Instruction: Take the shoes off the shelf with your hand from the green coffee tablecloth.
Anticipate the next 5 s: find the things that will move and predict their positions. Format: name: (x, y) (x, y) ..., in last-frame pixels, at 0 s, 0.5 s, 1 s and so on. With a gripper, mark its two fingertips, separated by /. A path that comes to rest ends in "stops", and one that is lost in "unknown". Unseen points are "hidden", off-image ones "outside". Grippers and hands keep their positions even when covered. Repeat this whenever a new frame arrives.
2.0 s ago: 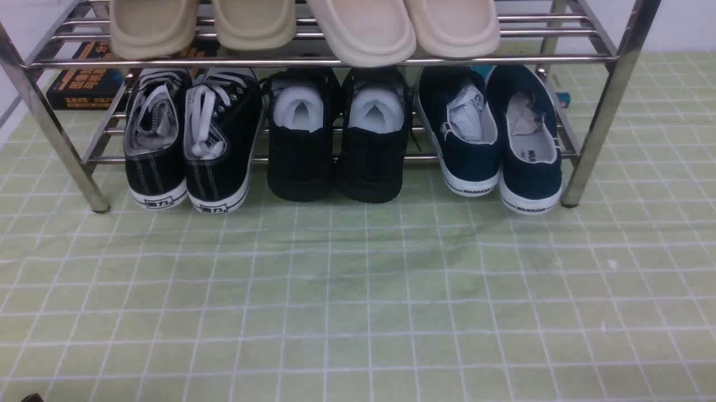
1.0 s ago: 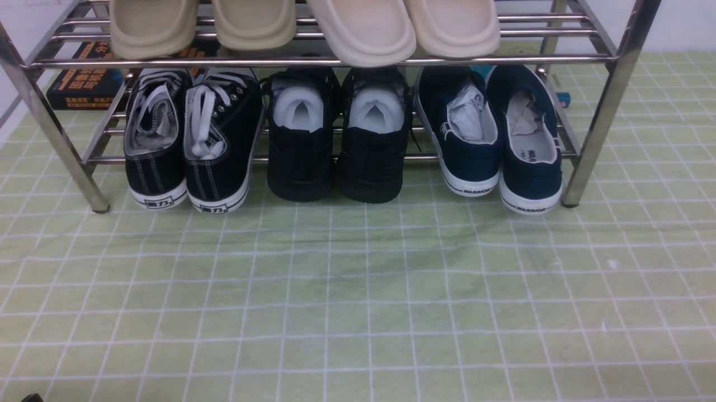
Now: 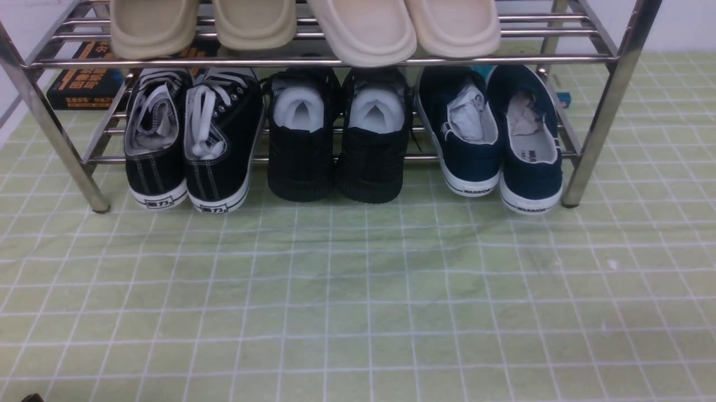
navy slip-on shoe with white stuffing: (459, 130) (459, 130) (459, 130) (459, 130) (460, 130) (465, 129) (476, 128) (483, 159) (492, 182) (435, 238) (361, 303)
robot's right gripper: outside (688, 270)/(690, 270) (490, 190)/(506, 185) (444, 142)/(475, 134) (442, 152)/(461, 145) (460, 132)/(465, 130) (474, 121)/(479, 120) (472, 157)/(477, 156) (484, 162)/(489, 161) (449, 269)/(455, 266) (332, 351)/(339, 347)

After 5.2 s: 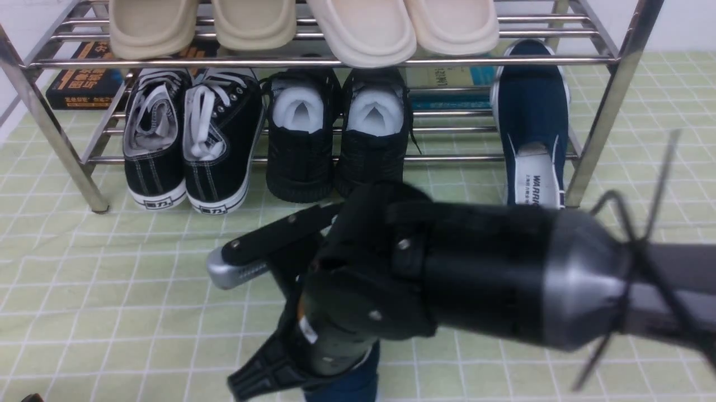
navy slip-on shoe with white stuffing: (331, 329) (325, 338) (328, 329) (326, 314) stops
navy slip-on shoe with grey stuffing: (531, 145) (531, 145) (531, 145) (531, 145) (531, 145) (531, 145) (531, 145) (531, 145) (531, 145) (531, 145) (525, 192)
robot's right gripper: (307, 363)/(313, 359) (293, 398)/(300, 394) (307, 368)/(314, 364) (292, 347)/(298, 344) (294, 339)/(300, 336) (297, 352)/(305, 349) (266, 387)/(306, 372) (378, 226)/(392, 218) (531, 215)/(533, 215) (497, 184)/(540, 176) (506, 181)/(521, 178)

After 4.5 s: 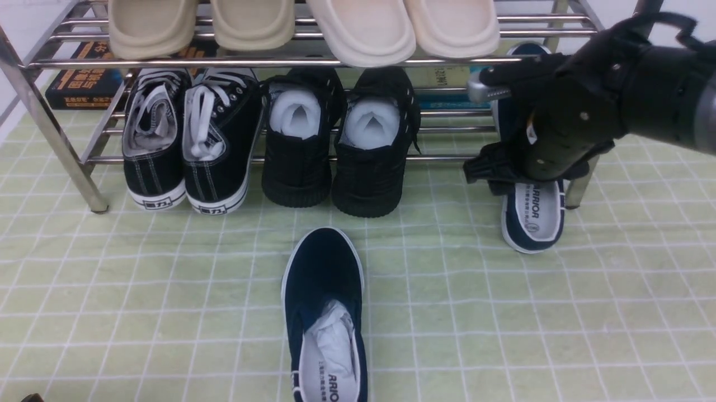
navy slip-on shoe with grey stuffing: (531, 145) (524, 195) (517, 245) (485, 291) (455, 313) (458, 313) (457, 310) (438, 313) (416, 311) (409, 307) (408, 306)
robot's right gripper: (496, 184)/(539, 176) (509, 181)/(521, 179) (536, 231)/(540, 231) (477, 304)/(482, 303) (411, 336)/(415, 335) (437, 335)/(443, 334) (441, 318)/(447, 316) (428, 342)/(434, 341) (378, 313)/(386, 312) (387, 331)/(425, 322) (484, 155)/(484, 155)

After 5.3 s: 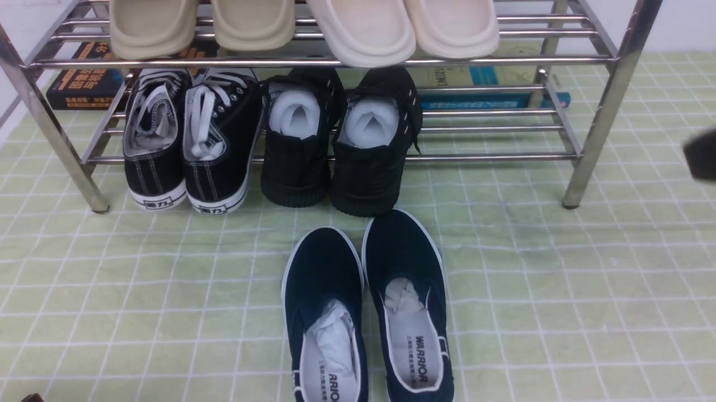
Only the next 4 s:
robot's right gripper: (700, 161)/(700, 161) (640, 281)/(640, 280) (620, 329)/(621, 327) outside outside outside stops

